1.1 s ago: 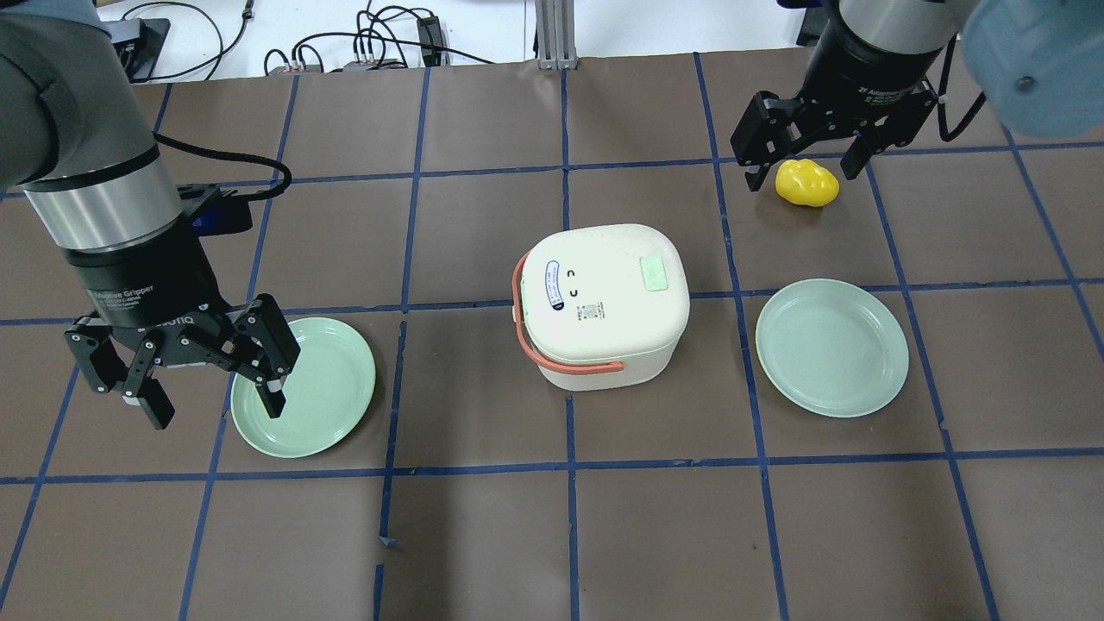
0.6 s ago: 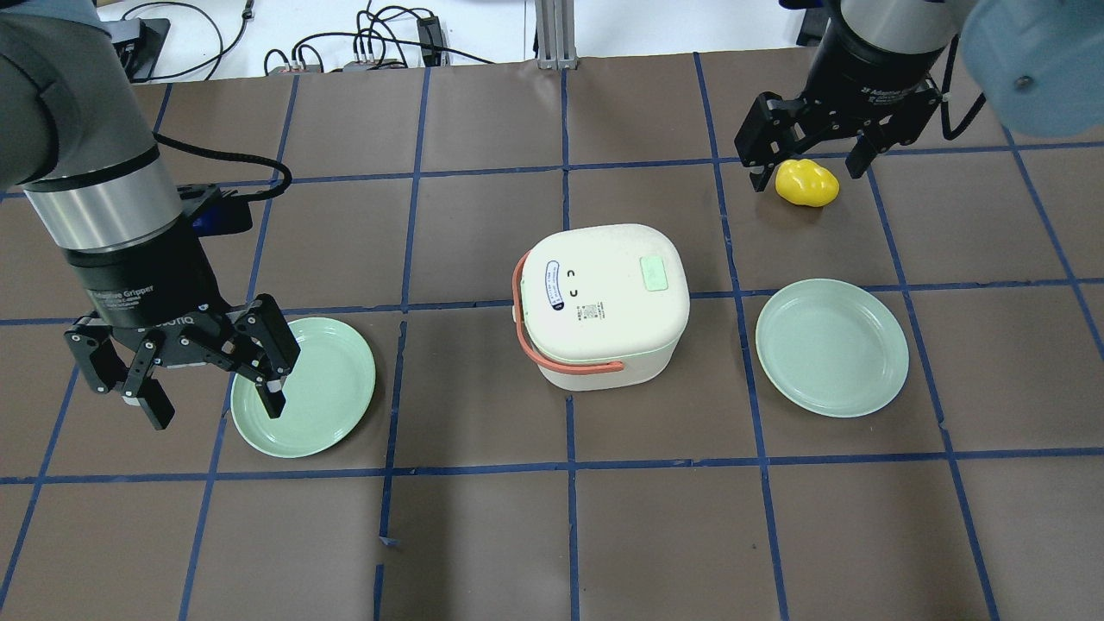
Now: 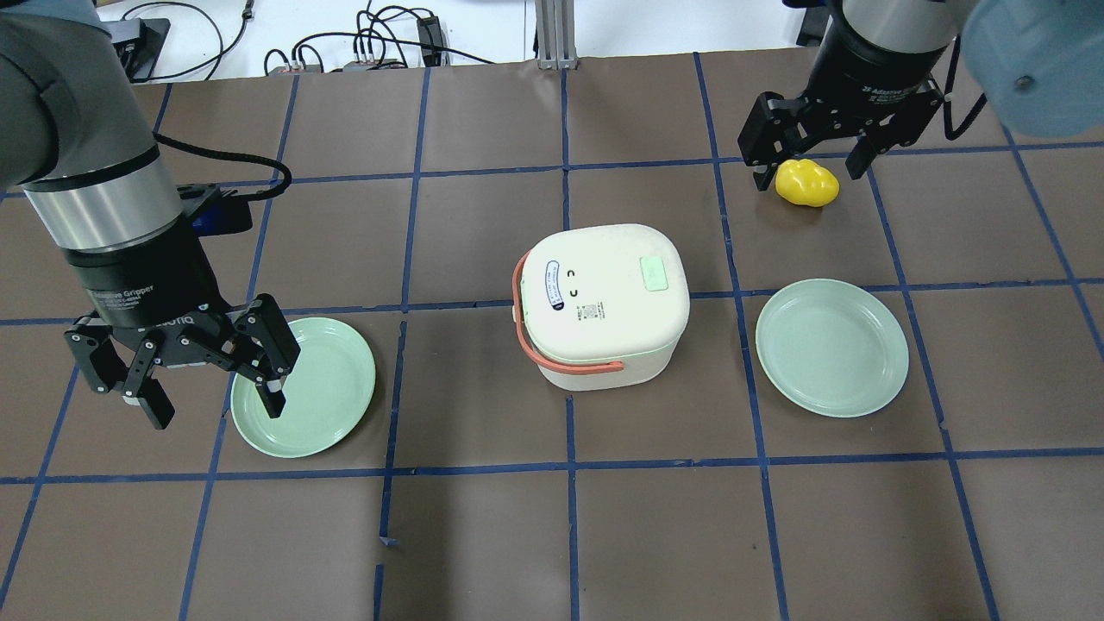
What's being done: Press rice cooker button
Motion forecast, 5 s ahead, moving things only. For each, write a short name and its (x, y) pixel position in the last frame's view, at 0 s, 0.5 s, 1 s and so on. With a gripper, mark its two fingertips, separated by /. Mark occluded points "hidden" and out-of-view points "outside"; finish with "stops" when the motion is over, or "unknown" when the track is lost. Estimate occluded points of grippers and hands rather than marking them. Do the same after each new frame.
robot's right gripper: (762, 183)/(849, 172) (743, 192)/(794, 189) (727, 213)/(728, 213) (704, 239)/(704, 239) (678, 250)/(678, 250) (661, 260)/(661, 260) (657, 265)/(658, 265) stops

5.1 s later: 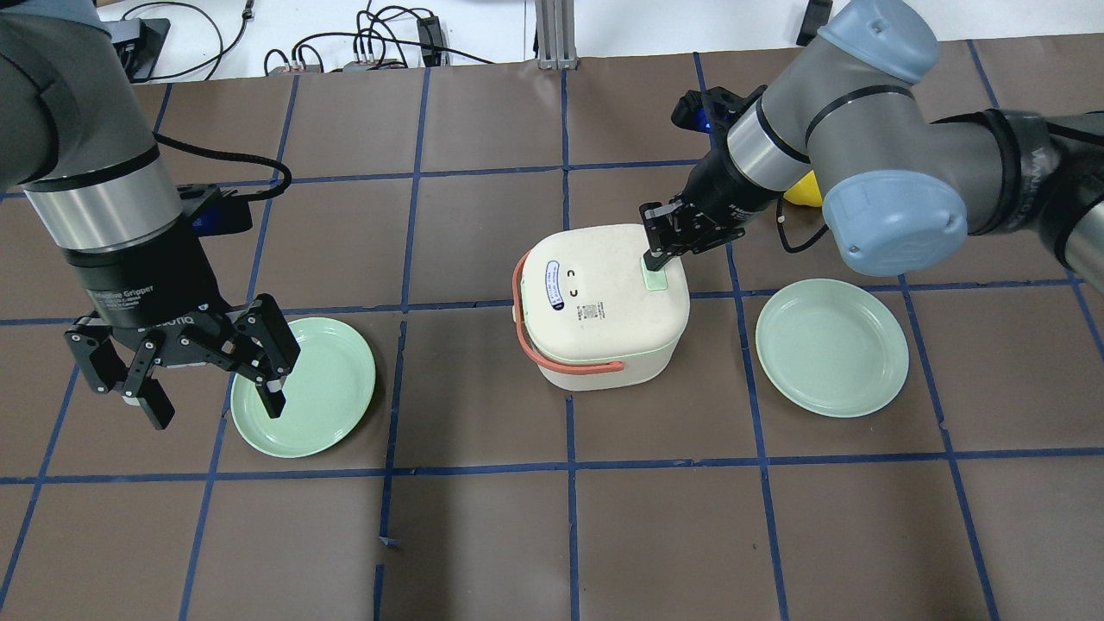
white rice cooker lid: (604, 290) (606, 290) (607, 288) (605, 282) (592, 274) (567, 267) (541, 261) (531, 259) stops
robot's right gripper: (651, 262)/(651, 262) (650, 262)/(650, 262) (650, 255)/(652, 255) (661, 240)/(700, 239) (708, 192)/(790, 193) (749, 136)/(842, 140) (755, 136)/(849, 138) (774, 152)/(869, 150) (768, 156)/(862, 155) (762, 168)/(855, 167) (761, 171)/(853, 170)

